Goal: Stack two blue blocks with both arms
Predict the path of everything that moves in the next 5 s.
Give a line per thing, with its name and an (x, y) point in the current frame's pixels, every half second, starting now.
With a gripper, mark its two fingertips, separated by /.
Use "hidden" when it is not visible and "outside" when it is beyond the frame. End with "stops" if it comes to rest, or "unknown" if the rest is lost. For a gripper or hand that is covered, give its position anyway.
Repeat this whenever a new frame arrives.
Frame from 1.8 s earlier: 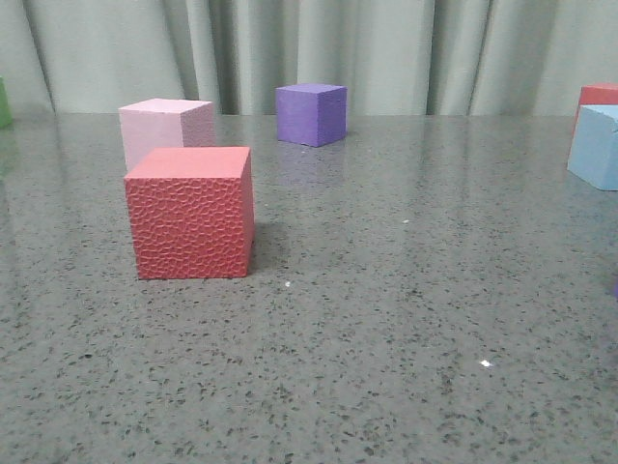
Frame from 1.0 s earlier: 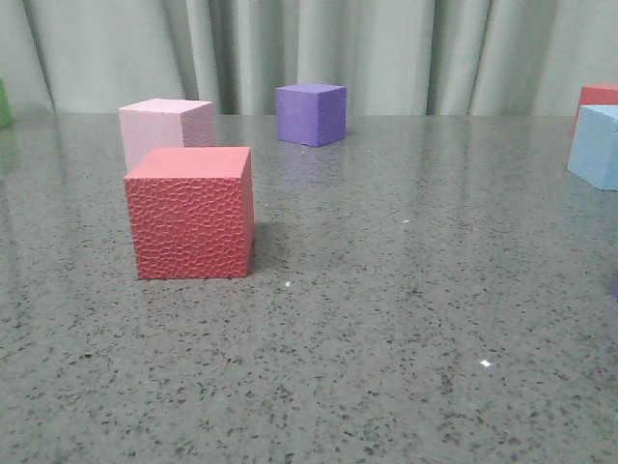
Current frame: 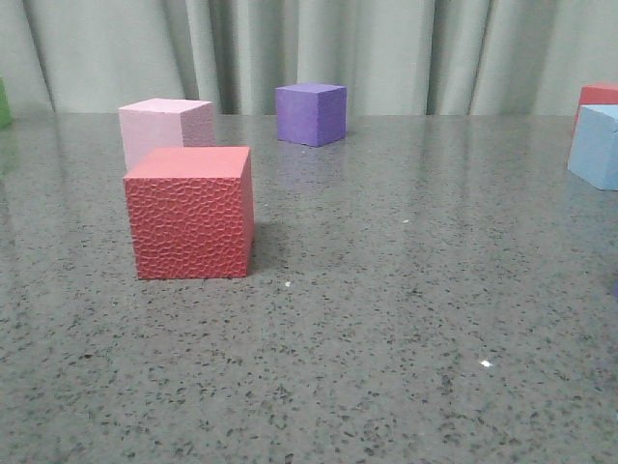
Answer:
robot's right gripper: outside outside outside outside outside outside outside outside outside (613, 97)/outside (591, 136)/outside

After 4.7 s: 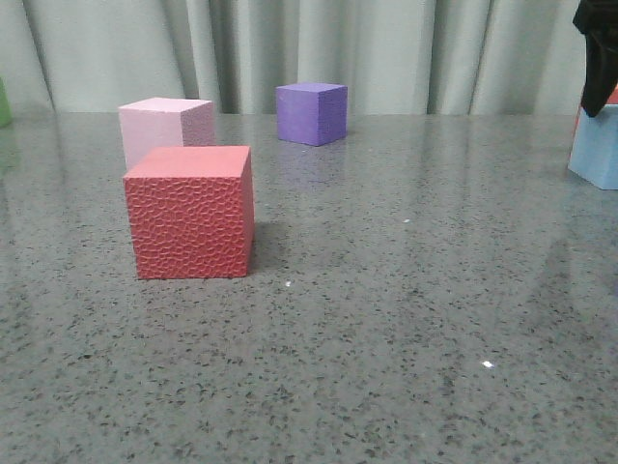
light blue block with a creased corner: (607, 147) (607, 139) (607, 131) (596, 82) (483, 44) (381, 73) (341, 108) (344, 121) (348, 135) (346, 140) (344, 143)
robot's right gripper: (605, 109)/outside (586, 153)/outside (593, 156)/outside (565, 85)/outside (436, 46)/(492, 57) (323, 82)/(376, 93) (311, 108)/(364, 116) (321, 111)/(374, 117) (320, 145)/(372, 149) (317, 145)/(369, 150) (312, 145)/(374, 151)

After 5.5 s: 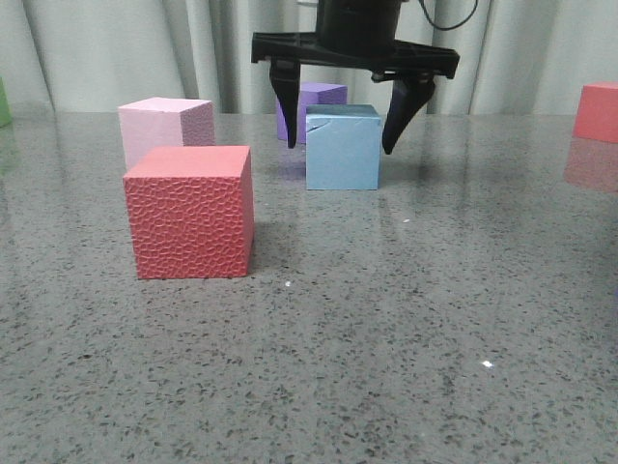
robot's right gripper: (307, 138)/(376, 145) (288, 53)/(356, 66) outside outside outside outside outside outside outside outside outside

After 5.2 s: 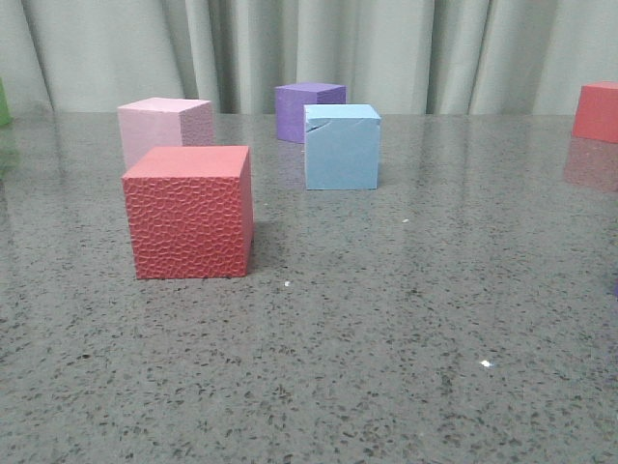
light blue block: hidden hidden hidden hidden hidden hidden (48, 0) hidden (279, 0) (333, 10) (343, 13)

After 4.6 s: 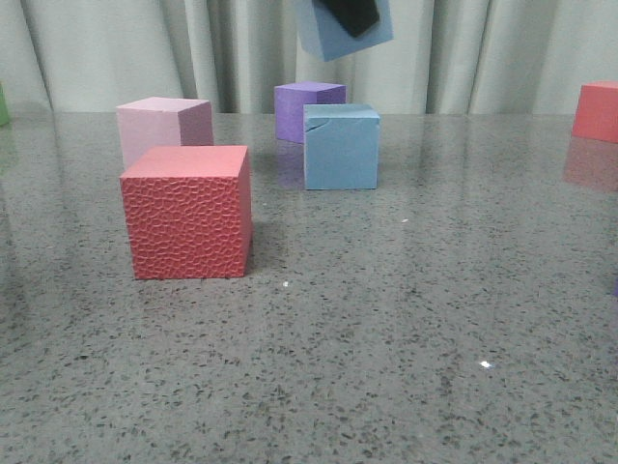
light blue block: (342, 13) (344, 13) (340, 15) (338, 24) (335, 35) (333, 49) (334, 59) stops
robot's left gripper: outside outside outside outside/(335, 1) (316, 8)/(331, 20) (314, 26)/(327, 40) (317, 29)/(328, 44) (319, 29)/(329, 43) (319, 28)/(329, 43) (325, 29)/(334, 45) (322, 39)/(331, 55)

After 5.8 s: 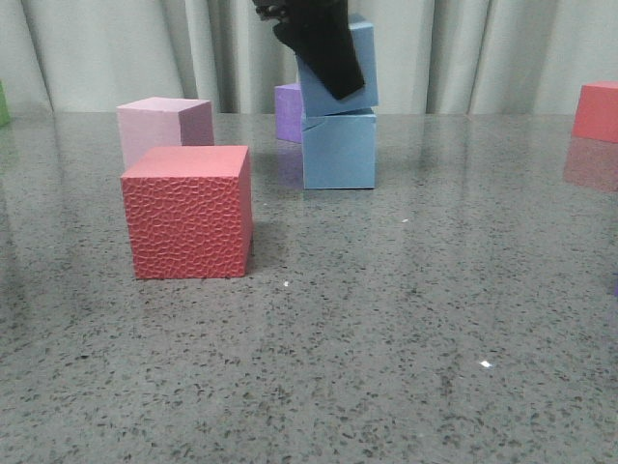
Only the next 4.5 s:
robot's left gripper: (321, 39)/(329, 56) (318, 37)/(329, 59) (317, 36)/(329, 61) outside/(326, 11) outside outside outside outside outside outside

